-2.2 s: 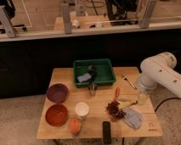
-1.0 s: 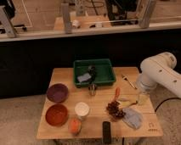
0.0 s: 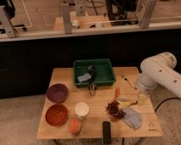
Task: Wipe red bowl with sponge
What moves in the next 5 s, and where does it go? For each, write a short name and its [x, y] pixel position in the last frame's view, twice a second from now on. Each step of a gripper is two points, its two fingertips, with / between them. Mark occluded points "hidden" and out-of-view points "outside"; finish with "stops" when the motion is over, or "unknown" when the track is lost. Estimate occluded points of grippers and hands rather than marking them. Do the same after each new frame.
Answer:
robot's right gripper: [140, 104]/[134, 84] [130, 98]/[124, 78] [110, 90]/[101, 71] [110, 90]/[102, 71] [107, 89]/[99, 70] [101, 84]/[93, 66] [96, 76]/[88, 57] [91, 69]/[82, 52] [91, 69]/[82, 52] [94, 74]/[84, 57] [102, 81]/[93, 66]

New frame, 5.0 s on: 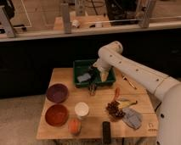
robot's right gripper: [102, 81]/[93, 66] [100, 80]/[91, 65] [91, 74]/[83, 59] [87, 75]/[80, 61] [86, 78]/[80, 64] [87, 81]/[81, 67] [89, 81]/[83, 67] [90, 80]/[84, 67] [90, 80]/[83, 67] [89, 81]/[82, 69] [87, 81]/[83, 74]

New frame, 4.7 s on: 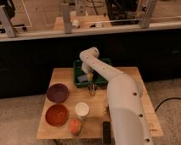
blue sponge: [84, 78] [83, 77] [82, 72] [76, 72] [72, 73] [70, 75] [66, 89] [62, 98] [60, 100] [59, 107] [57, 110]
robot's right gripper: [89, 82]/[82, 71] [86, 79]/[83, 75] [84, 72]/[84, 72] [80, 70]/[80, 69] [75, 71]/[74, 71] [74, 72]/[73, 71] [71, 83]/[70, 82] [65, 94]/[63, 93] [62, 95]/[61, 95] [60, 102]/[59, 102] [58, 105]/[57, 105]

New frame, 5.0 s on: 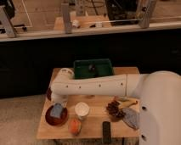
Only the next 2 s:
blue sponge: [57, 110] [56, 114] [55, 114] [52, 115] [53, 117]
robot's right gripper: [58, 105]/[57, 105] [56, 109]/[55, 109] [56, 109]/[55, 109] [52, 110]/[51, 110] [53, 112]/[52, 112]

